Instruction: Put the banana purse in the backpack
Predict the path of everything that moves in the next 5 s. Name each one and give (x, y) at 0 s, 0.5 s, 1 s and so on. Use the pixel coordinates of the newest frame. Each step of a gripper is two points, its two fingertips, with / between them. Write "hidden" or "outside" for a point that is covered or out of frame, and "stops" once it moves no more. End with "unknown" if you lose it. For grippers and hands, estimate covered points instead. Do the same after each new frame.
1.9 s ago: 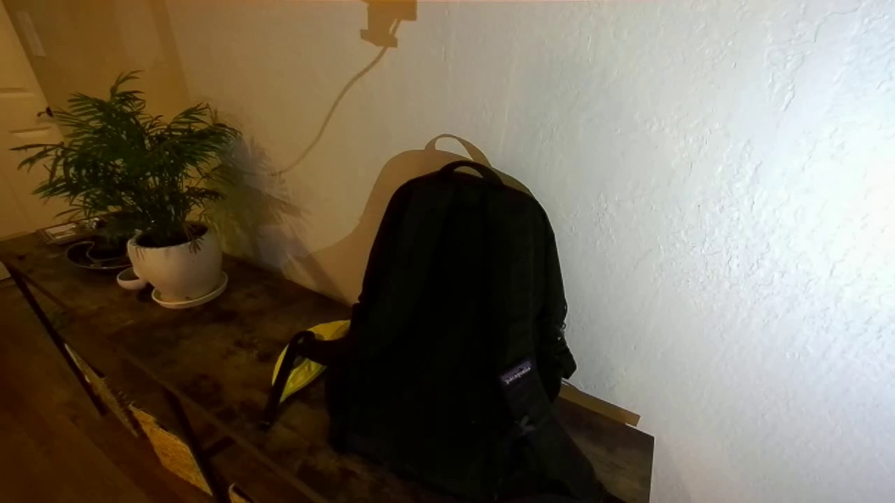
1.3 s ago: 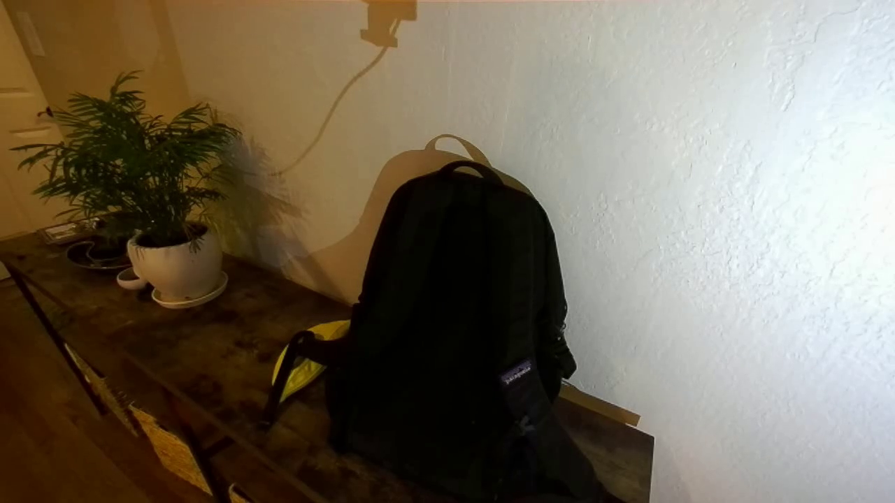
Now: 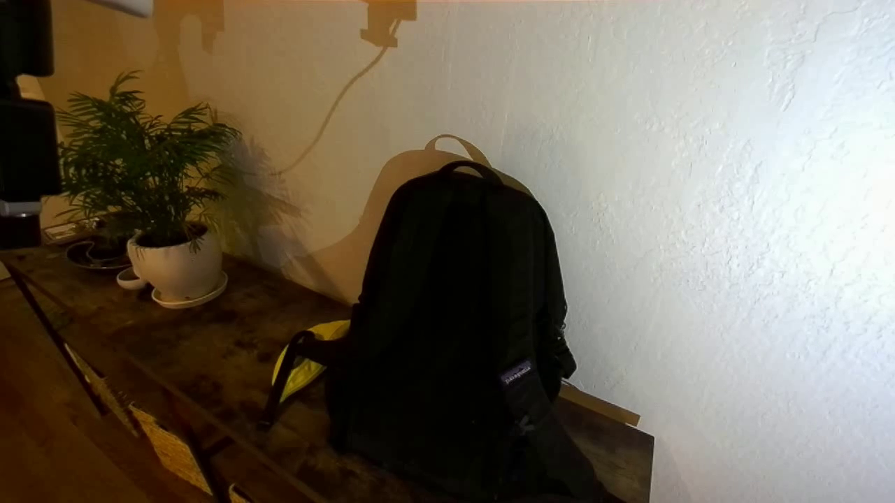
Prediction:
gripper: (22, 242)/outside (23, 241)/outside (93, 257)/(44, 221) (179, 321)/(142, 285) (206, 334)/(171, 301) (207, 334)/(173, 301) (252, 340)/(215, 309) (307, 350)/(267, 325) (323, 336)/(289, 313) stops

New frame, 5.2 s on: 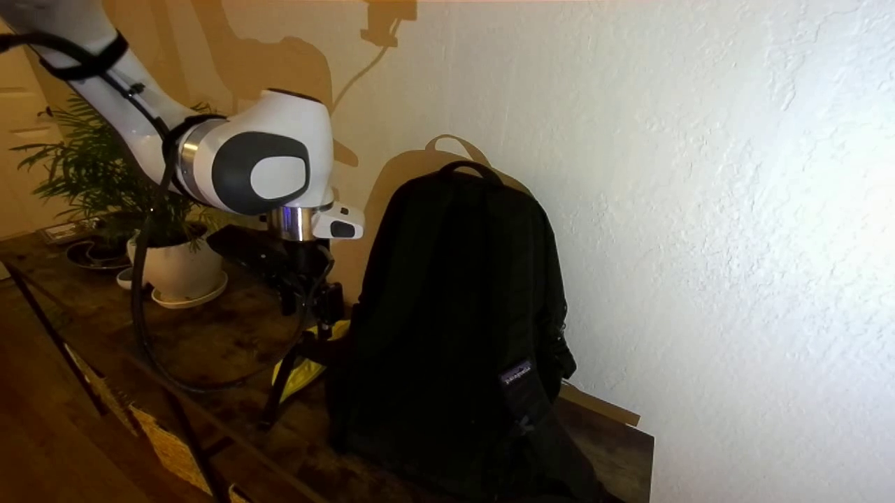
gripper: (325, 337)/(292, 315) (324, 342)/(290, 324) (328, 331)/(294, 316) (340, 332)/(306, 319) (353, 335)/(319, 323) (355, 341)/(322, 327) (358, 335)/(324, 321) (356, 335)/(322, 321) (340, 345)/(307, 330) (333, 354)/(300, 339) (331, 354)/(297, 338)

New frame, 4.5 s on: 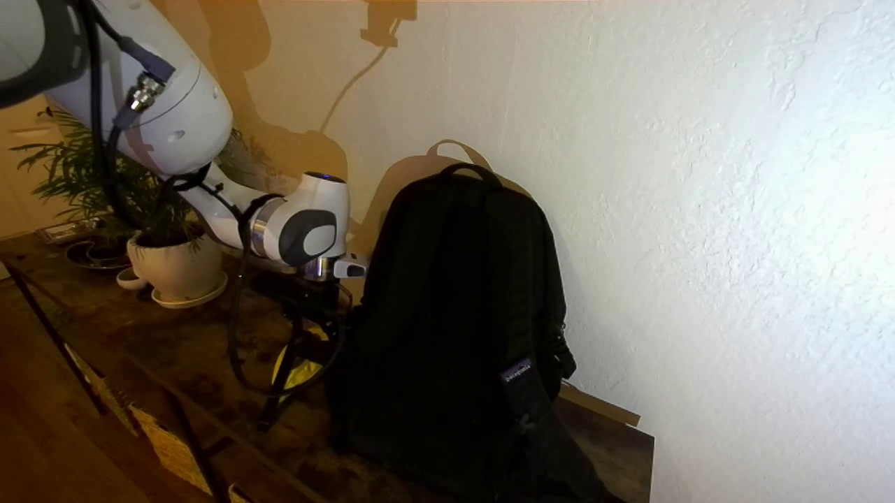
yellow banana purse: (309, 356) (309, 356) (309, 356) (308, 355) (303, 345) (299, 334) (299, 316) (305, 292) (317, 273) (331, 250) (345, 232)
gripper: (333, 355)/(299, 339) (331, 354)/(297, 338) (328, 359)/(299, 345) (320, 356)/(304, 348) (315, 345)/(306, 341) (307, 331)/(300, 329) (303, 308)/(296, 306) (306, 282)/(300, 281) (325, 273)/(319, 271) (337, 243)/(332, 242) (353, 225)/(350, 224)

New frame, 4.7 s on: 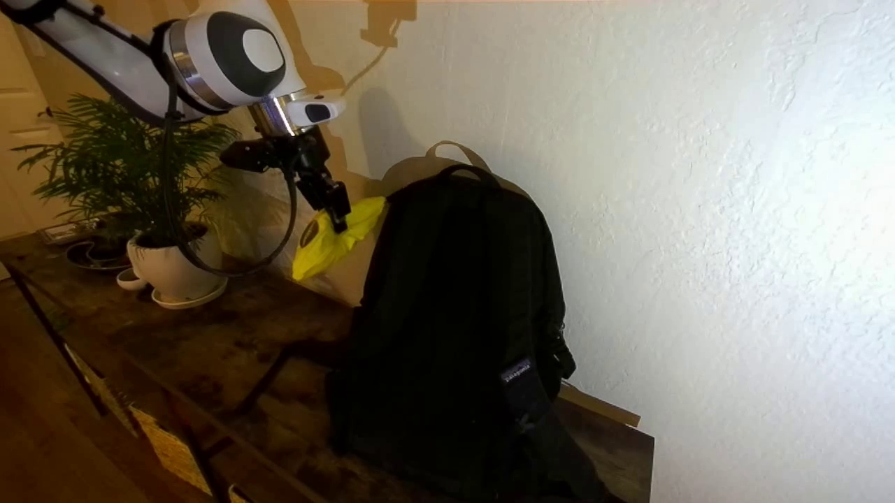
yellow banana purse: (336, 238) (350, 229) (349, 230) (334, 239) (339, 240) (366, 235) (376, 237) (383, 239) (389, 232) (395, 225) (400, 228)
black backpack: (454, 335) (454, 335) (454, 335) (454, 335) (454, 335) (464, 338) (468, 341) stops
gripper: (344, 231)/(340, 230) (360, 224)/(357, 223) (358, 223)/(356, 221) (335, 239)/(334, 237) (343, 238)/(342, 236) (372, 234)/(371, 232) (384, 238)/(383, 235) (391, 239)/(391, 236) (403, 231)/(403, 228) (408, 226)/(409, 222) (414, 228)/(415, 225)

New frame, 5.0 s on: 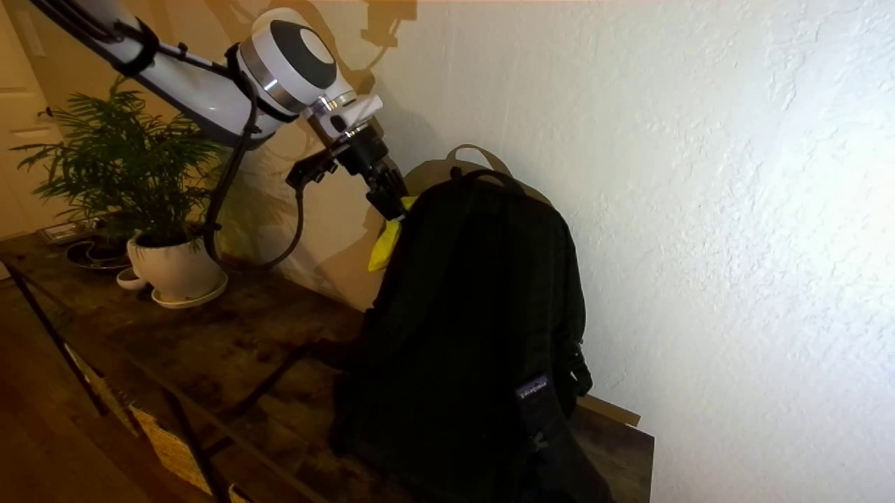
yellow banana purse: (400, 228) (403, 233) (409, 245) (416, 258) (419, 264) (425, 262) (429, 256) hidden hidden hidden hidden
black backpack: (471, 342) (477, 346) (487, 354) (498, 362) (503, 364) (507, 365) (509, 365) (510, 365) (510, 366) (507, 366) (503, 366)
gripper: (414, 228)/(415, 225) (419, 233)/(421, 230) (426, 238)/(428, 235) (435, 259)/(437, 256) (435, 270)/(436, 266) (445, 261)/(446, 258) (458, 252)/(458, 251) (465, 249)/(464, 249) (465, 252)/(463, 253) (468, 246)/(464, 250) (463, 242)/(462, 244)

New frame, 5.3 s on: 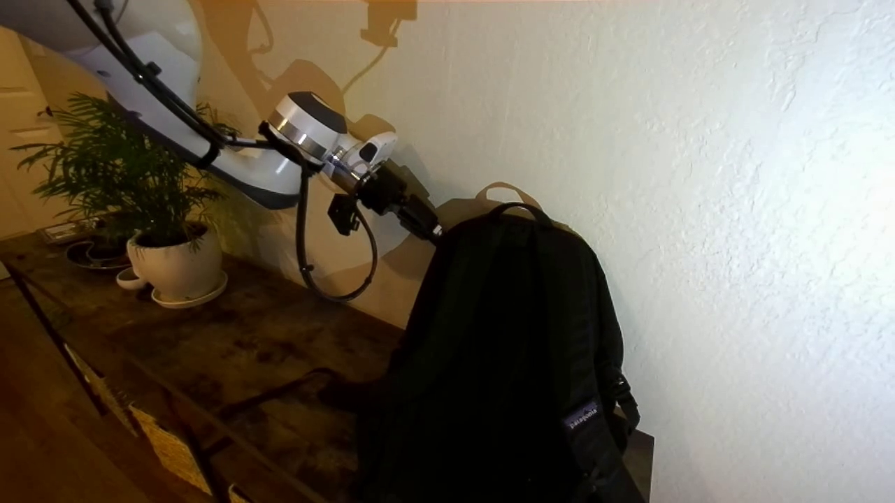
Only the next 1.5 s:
gripper: (451, 243)/(447, 247) (396, 255)/(388, 257) (376, 248)/(358, 249) (355, 250)/(328, 246)

